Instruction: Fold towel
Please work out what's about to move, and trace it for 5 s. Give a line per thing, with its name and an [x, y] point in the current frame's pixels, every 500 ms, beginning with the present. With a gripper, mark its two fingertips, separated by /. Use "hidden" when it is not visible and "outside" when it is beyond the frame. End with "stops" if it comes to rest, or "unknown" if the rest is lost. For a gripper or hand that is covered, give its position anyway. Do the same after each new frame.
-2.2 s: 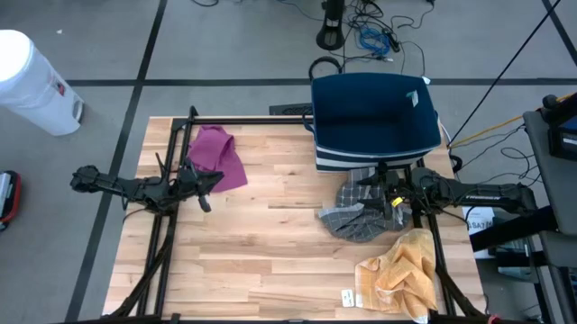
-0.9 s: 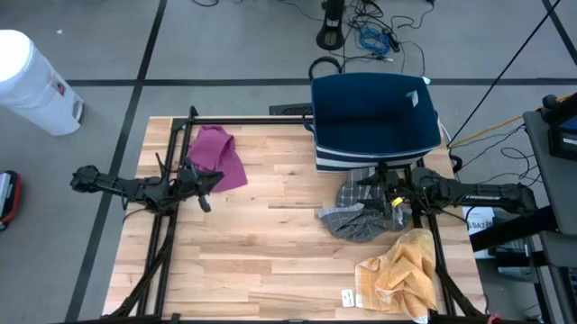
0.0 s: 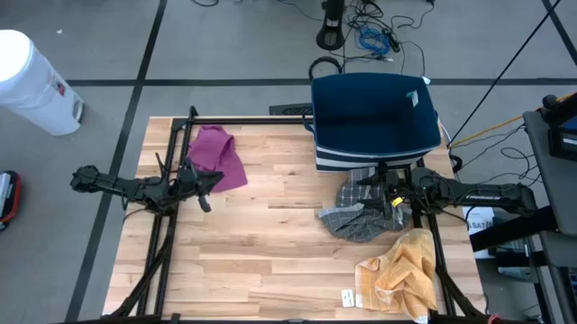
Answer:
robot's left gripper: [224, 173]/[225, 175] [224, 173]/[225, 175] [224, 173]/[225, 175] [224, 173]/[225, 175] [224, 173]/[225, 175] [224, 173]/[225, 175] [224, 174]/[225, 176] [201, 155]/[201, 159] [235, 135]/[236, 140] [281, 185]/[282, 188] [256, 137]/[256, 142]

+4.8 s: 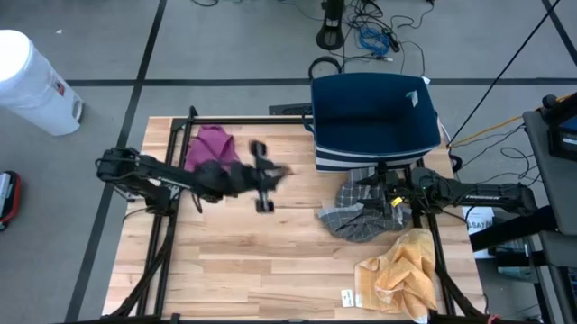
robot's left gripper: [287, 163]/[288, 167] [260, 140]/[261, 144] [273, 170]/[274, 174] [283, 138]/[283, 141] [285, 127]/[286, 131] [268, 111]/[269, 115] [242, 120]/[244, 123] [241, 152]/[242, 155] [266, 183]/[266, 186] [287, 200]/[287, 203] [294, 204]/[294, 207]
robot's right gripper: [356, 200]/[355, 184] [356, 200]/[355, 184] [356, 200]/[355, 184] [358, 195]/[356, 178] [375, 177]/[371, 160] [394, 160]/[393, 140] [377, 161]/[379, 139] [337, 186]/[332, 165] [341, 211]/[336, 193] [344, 225]/[339, 209] [346, 228]/[341, 211]

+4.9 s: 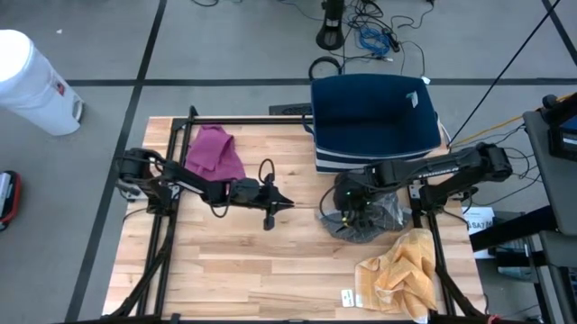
gray checkered towel: [363, 208] [363, 208] [360, 210] [357, 212] [346, 215] [321, 219] [316, 223] [316, 227] [315, 229] [315, 220] [327, 211]
robot's left gripper: [294, 204]/[294, 206] [294, 204]/[294, 206] [295, 203]/[295, 206] [301, 206]/[300, 209] [302, 202]/[300, 210] [305, 188]/[304, 198] [301, 193]/[297, 204] [302, 216]/[295, 226] [307, 218]/[301, 226] [304, 223]/[302, 225] [304, 224]/[302, 226]
robot's right gripper: [346, 227]/[341, 210] [344, 228]/[340, 212] [341, 218]/[341, 217] [322, 210]/[322, 210] [321, 200]/[321, 200] [321, 203]/[321, 203] [324, 210]/[324, 210] [320, 213]/[320, 213] [312, 203]/[312, 203] [324, 180]/[324, 180] [350, 157]/[350, 157]

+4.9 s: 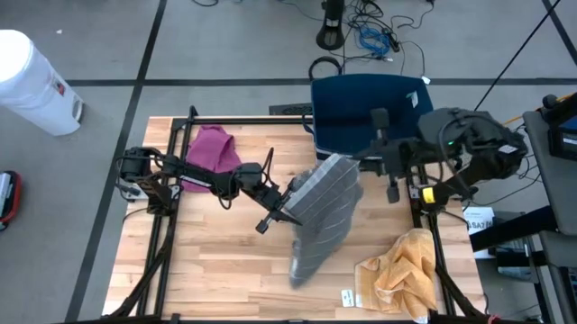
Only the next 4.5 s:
gray checkered towel: [324, 212] [339, 205] [340, 206] [338, 206] [339, 208] [317, 208] [295, 208] [277, 207] [269, 200] [267, 200]
robot's left gripper: [304, 223]/[302, 226] [303, 221]/[302, 223] [300, 221]/[299, 223] [291, 224]/[290, 226] [291, 224]/[291, 224] [273, 214]/[273, 214] [225, 166]/[225, 166] [221, 161]/[221, 161] [206, 134]/[206, 134] [214, 139]/[214, 139]
robot's right gripper: [344, 161]/[344, 161] [363, 151]/[363, 151] [363, 152]/[363, 152] [363, 151]/[363, 151] [364, 154]/[364, 154] [363, 165]/[362, 162] [347, 188]/[346, 187] [339, 216]/[338, 214] [334, 228]/[333, 223] [331, 241]/[330, 233]

